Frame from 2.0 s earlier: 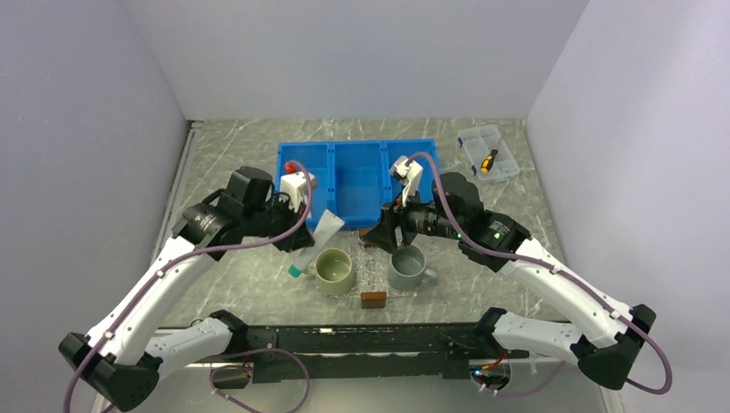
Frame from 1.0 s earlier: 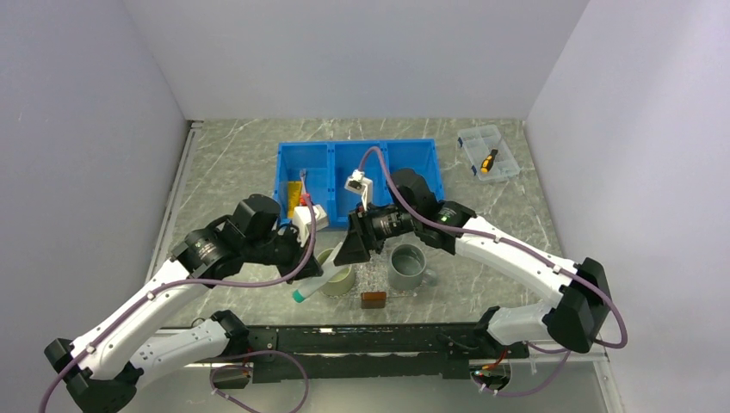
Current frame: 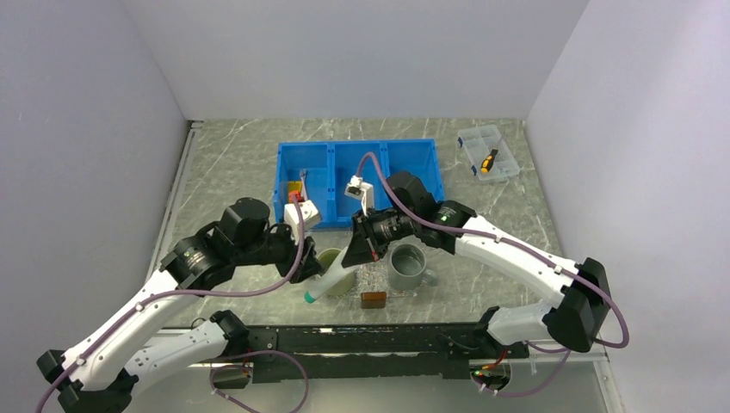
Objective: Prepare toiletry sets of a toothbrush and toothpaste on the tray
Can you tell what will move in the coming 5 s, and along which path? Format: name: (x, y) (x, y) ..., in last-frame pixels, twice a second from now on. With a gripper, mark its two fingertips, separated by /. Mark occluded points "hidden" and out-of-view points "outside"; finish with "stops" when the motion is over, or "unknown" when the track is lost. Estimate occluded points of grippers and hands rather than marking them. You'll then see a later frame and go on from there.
white toothpaste tube with green cap: (332, 273) (358, 238) (376, 233) (376, 233) (375, 233) (374, 235) (374, 238) stops
robot's left gripper: (315, 253)/(324, 268) (297, 236)/(320, 260) (275, 229)/(305, 250) (272, 228)/(303, 247) (272, 229)/(302, 248) (271, 229)/(302, 249) (271, 229)/(301, 248) (271, 229)/(301, 248) (271, 229)/(301, 248) (275, 229)/(306, 247) (282, 206)/(316, 218)
robot's right gripper: (343, 263)/(343, 263) (366, 231)/(367, 231) (381, 226)/(381, 226) (382, 225)/(382, 225) (378, 225)/(378, 224) (376, 226)/(376, 225) (376, 228)/(376, 228) (373, 234)/(373, 234) (370, 235)/(374, 232) (365, 229)/(377, 221) (384, 215)/(398, 206)

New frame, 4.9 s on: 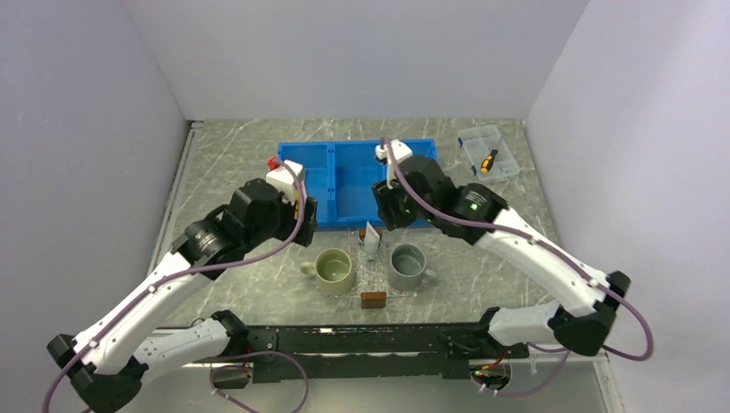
robot's left gripper: (282, 210)/(315, 223) (291, 190)/(315, 191) (299, 180)/(316, 178) (304, 187)/(319, 186) (300, 195)/(316, 194) (302, 196)/(315, 195) (300, 197)/(314, 196) (302, 196)/(314, 195) (306, 198)/(316, 197) (306, 201)/(315, 200) (309, 201)/(311, 201)
robot's right gripper: (380, 214)/(394, 206) (405, 222)/(418, 215) (409, 232)/(422, 223) (414, 234)/(427, 226) (418, 238)/(430, 229) (418, 238)/(431, 229) (418, 239)/(430, 231) stops

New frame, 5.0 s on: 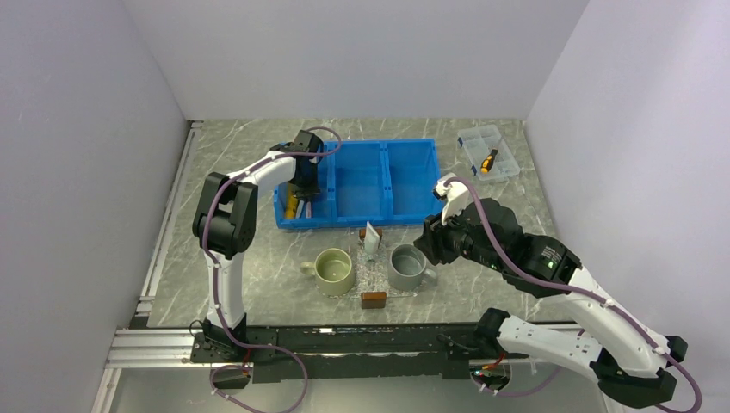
pink toothbrush: (308, 195) (306, 188) (315, 176) (323, 225) (328, 269) (328, 287) (329, 291) (333, 289) (337, 286) (349, 274) (375, 253)
robot's left gripper: (310, 201)/(310, 201) (307, 184)/(307, 184) (316, 179)/(316, 179) (325, 238)/(325, 238) (325, 277)/(325, 277) (325, 296)/(325, 296) (325, 299)/(325, 299) (325, 298)/(325, 298) (325, 292)/(326, 302) (316, 261)/(325, 280) (289, 242)/(311, 263)
robot's right gripper: (415, 242)/(427, 234) (413, 239)/(424, 231) (401, 239)/(411, 230) (380, 247)/(389, 231) (363, 260)/(367, 240) (356, 269)/(356, 246) (348, 271)/(346, 254) (347, 266)/(346, 262) (347, 267)/(347, 267) (358, 255)/(358, 254) (382, 238)/(382, 238)

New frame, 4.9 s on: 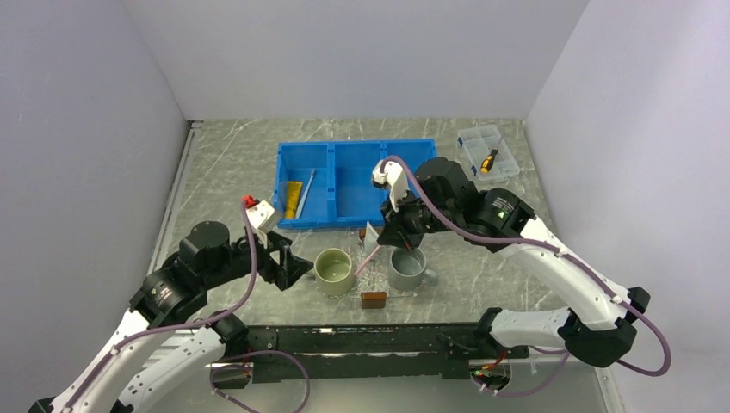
robot's left gripper: (292, 242)/(313, 263) (280, 241)/(307, 261) stops
robot's right gripper: (380, 239)/(380, 238) (383, 236)/(383, 236) (380, 235)/(380, 234) (372, 238)/(372, 238) (371, 243)/(372, 242) (371, 242)/(371, 242) (371, 242)/(372, 241) (372, 241)/(372, 241) (371, 242)/(371, 241) (364, 241)/(365, 240) (358, 240)/(361, 237)

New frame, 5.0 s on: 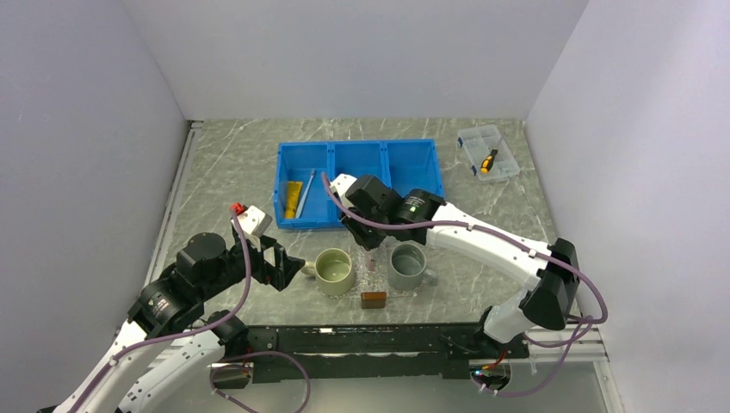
robot's left gripper: (276, 241)/(304, 260) (276, 241)/(304, 260) (276, 241)/(304, 259) (277, 225)/(310, 237) (284, 194)/(314, 199) (301, 180)/(322, 182) (303, 188)/(318, 189) (303, 190)/(316, 191) (304, 192)/(312, 193) (308, 193)/(308, 193) (305, 182)/(305, 182)
robot's right gripper: (358, 241)/(362, 237) (356, 239)/(363, 232) (348, 227)/(362, 214) (366, 219)/(382, 205) (392, 230)/(408, 217) (403, 238)/(418, 226) (408, 242)/(422, 230) (408, 246)/(422, 234) stops

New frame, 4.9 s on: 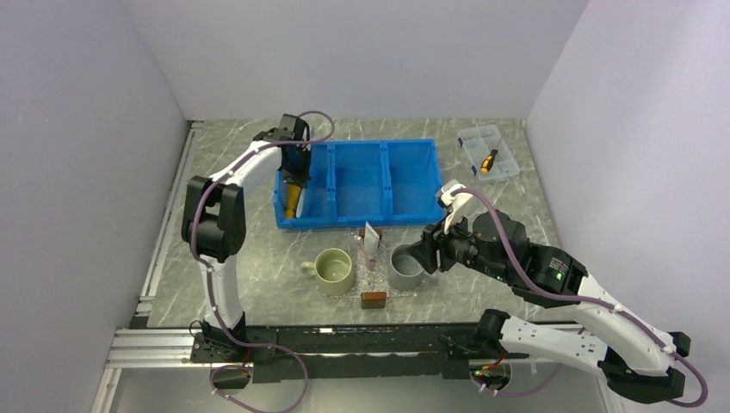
light blue toothbrush: (302, 193) (298, 180) (302, 191) (302, 208) (303, 213) (303, 213) (319, 221) (344, 245) (342, 256) (343, 271) (344, 275)
robot's left gripper: (305, 186)/(305, 186) (299, 168)/(299, 168) (301, 187)/(301, 187) (301, 203)/(301, 203) (303, 210)/(303, 210) (302, 210)/(302, 210) (296, 217)/(311, 217) (304, 228)/(318, 233) (306, 244)/(317, 249) (307, 251)/(315, 255) (309, 255)/(312, 256)
robot's right gripper: (407, 248)/(421, 236) (393, 247)/(405, 236) (353, 237)/(367, 225) (315, 230)/(331, 221) (300, 229)/(313, 221) (303, 226)/(303, 226) (319, 233)/(320, 232) (352, 257)/(352, 256) (351, 266)/(352, 265) (346, 275)/(346, 274) (345, 274)/(345, 274)

